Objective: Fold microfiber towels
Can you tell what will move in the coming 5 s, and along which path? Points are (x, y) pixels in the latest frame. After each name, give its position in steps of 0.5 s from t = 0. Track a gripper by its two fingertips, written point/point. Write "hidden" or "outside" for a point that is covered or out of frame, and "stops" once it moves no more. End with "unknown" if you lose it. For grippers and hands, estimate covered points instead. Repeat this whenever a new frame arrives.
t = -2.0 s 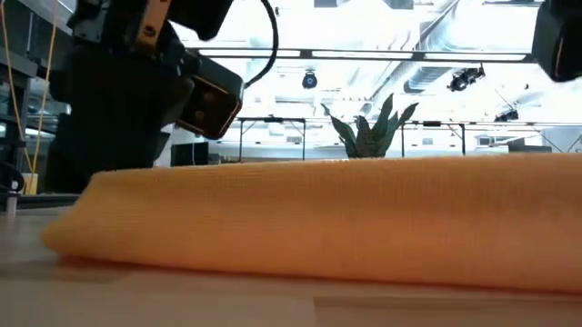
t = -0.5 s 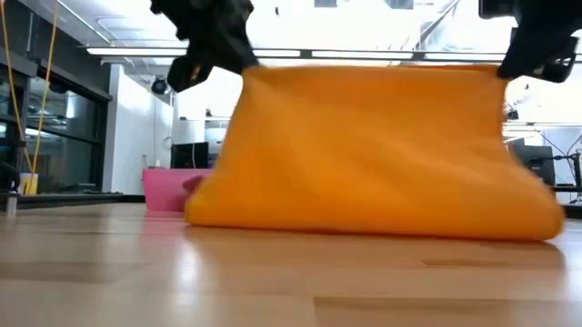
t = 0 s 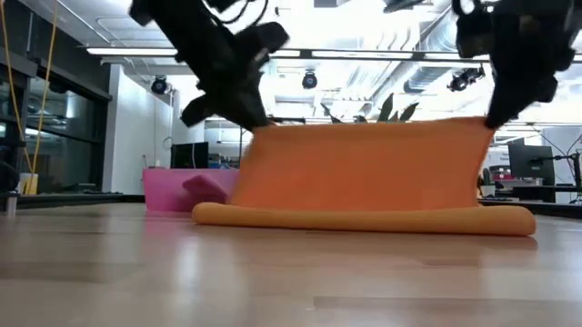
orange microfiber towel: (362, 186) (373, 159) (377, 127) (377, 162) (377, 197) (373, 209) (361, 208) (354, 207) (351, 209) (345, 214) (343, 216)
robot's left gripper: (268, 118)/(268, 118) (260, 73)/(260, 73) (194, 7)/(194, 7) (228, 91)/(228, 91) (258, 139)/(258, 139) (263, 167)/(263, 167) (251, 161)/(251, 161) (257, 147)/(257, 147) (257, 146)/(257, 146) (257, 142)/(264, 146) (290, 107)/(296, 93)
robot's right gripper: (491, 127)/(491, 127) (544, 73)/(544, 73) outside outside (522, 170)/(522, 170) (503, 175)/(503, 175) (496, 188)/(496, 188) (495, 191)/(495, 191) (484, 189)/(485, 189) (473, 173)/(490, 178) (489, 148)/(496, 159)

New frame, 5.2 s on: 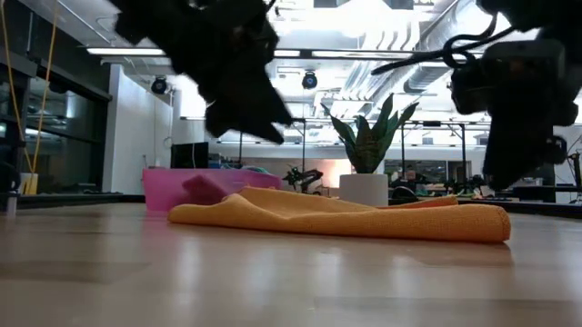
orange microfiber towel: (343, 216) (343, 216) (343, 217) (318, 216) (344, 218) (351, 219) (352, 224) (347, 225) (346, 225) stops
robot's left gripper: (284, 120)/(292, 102) (190, 176)/(190, 176) (205, 167)/(205, 167) (155, 199)/(155, 199) (169, 151)/(169, 151) (292, 128)/(292, 128) (281, 211)/(281, 211) (259, 214)/(259, 214) (257, 215)/(257, 215) (259, 214)/(259, 214) (256, 202)/(256, 202)
robot's right gripper: (486, 174)/(493, 187) (442, 167)/(443, 168) (429, 212)/(429, 212) (442, 227)/(442, 227) (432, 198)/(432, 198) (479, 198)/(479, 198) (499, 222)/(499, 222) (506, 226)/(506, 226) (500, 242)/(500, 242) (433, 222)/(433, 222) (400, 173)/(400, 173)

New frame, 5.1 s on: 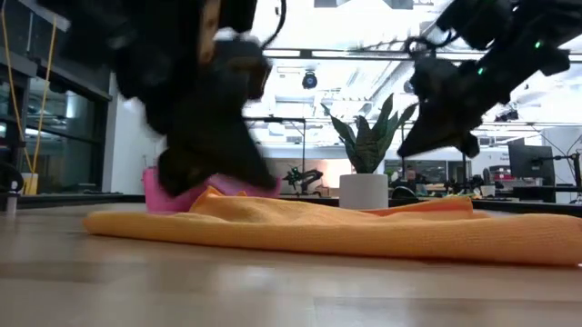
orange microfiber towel: (342, 229) (342, 229) (342, 229) (342, 229) (320, 222) (319, 223) (313, 222) (308, 222) (314, 221) (316, 221) (318, 221)
robot's left gripper: (268, 169)/(268, 169) (268, 69)/(268, 69) (257, 98)/(257, 98) (293, 129)/(293, 129) (283, 198)/(283, 198) (267, 196)/(267, 196) (270, 183)/(270, 183) (239, 158)/(239, 158) (210, 208)/(210, 208) (212, 142)/(212, 142) (193, 130)/(193, 130)
robot's right gripper: (398, 158)/(398, 158) (404, 131)/(404, 131) (468, 198)/(468, 198) (500, 243)/(500, 243) (426, 219)/(426, 219) (377, 180)/(377, 180) (424, 171)/(424, 171) (452, 231)/(452, 231) (461, 239)/(461, 239) (465, 242)/(465, 242) (441, 212)/(441, 212)

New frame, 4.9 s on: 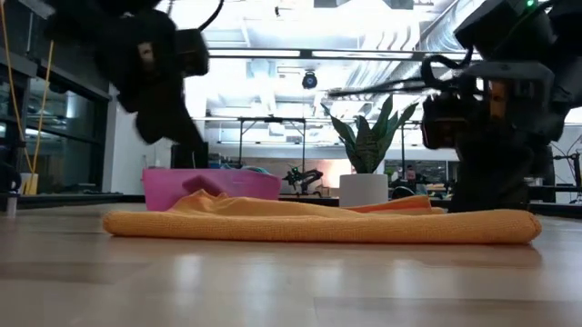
orange microfiber towel: (318, 221) (318, 221) (318, 221) (318, 221) (316, 221) (312, 222) (307, 222) (296, 220) (284, 193) (289, 196) (295, 199)
robot's left gripper: (206, 128)/(206, 128) (100, 83)/(100, 83) (124, 106)/(110, 100) (120, 180)/(76, 181) (117, 206)/(81, 211) (99, 210)/(97, 210) (98, 211)/(97, 211) (44, 202)/(44, 202) (82, 131)/(82, 131) (147, 156)/(147, 156) (158, 156)/(158, 156)
robot's right gripper: (449, 225)/(449, 225) (439, 145)/(439, 145) (505, 134)/(503, 134) (537, 176)/(511, 183) (532, 172)/(506, 180) (529, 212)/(494, 212) (529, 262)/(500, 254) (529, 235)/(528, 235) (471, 167)/(471, 167) (428, 170)/(428, 170) (427, 175)/(427, 175)

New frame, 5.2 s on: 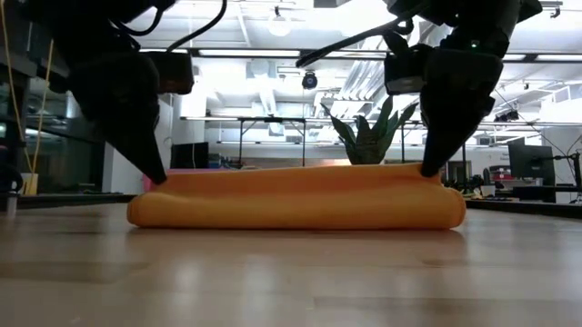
orange microfiber towel: (297, 200) (298, 208) (297, 211) (297, 211) (296, 211) (299, 211) (345, 208) (404, 201) (403, 196) (401, 192) (393, 186)
robot's left gripper: (161, 161)/(161, 161) (165, 164)/(166, 164) (159, 130)/(161, 124) (181, 70)/(181, 40) (183, 73)/(184, 44) (181, 76)/(183, 48) (181, 77)/(183, 49) (217, 110)/(220, 96) (252, 202)/(252, 202) (269, 203)/(269, 203) (269, 204)/(269, 204)
robot's right gripper: (426, 176)/(426, 176) (421, 174)/(423, 176) (433, 156)/(437, 163) (457, 185)/(481, 211) (422, 200)/(446, 226) (400, 215)/(421, 235) (468, 212)/(468, 212) (500, 167)/(500, 167) (494, 164)/(494, 164) (463, 140)/(463, 140) (414, 120)/(414, 120)

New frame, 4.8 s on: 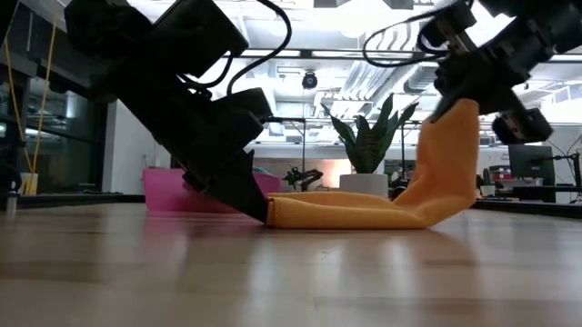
orange microfiber towel: (400, 189) (380, 183) (358, 189) (346, 193) (336, 193) (335, 189) (339, 199) (341, 200) stops
robot's left gripper: (269, 204)/(269, 204) (269, 204)/(269, 204) (269, 204)/(269, 204) (269, 203)/(269, 203) (269, 203)/(269, 203) (269, 203)/(269, 203) (269, 203)/(269, 203) (269, 203)/(269, 203) (251, 186)/(251, 186) (275, 83)/(275, 83) (342, 158)/(342, 158)
robot's right gripper: (435, 126)/(435, 126) (372, 115)/(372, 115) (318, 145)/(318, 145) (309, 156)/(309, 157) (287, 127)/(299, 146) (287, 89)/(301, 122) (310, 111)/(325, 138) (346, 182)/(347, 183) (336, 178)/(336, 179) (385, 100)/(385, 100) (394, 78)/(394, 78)

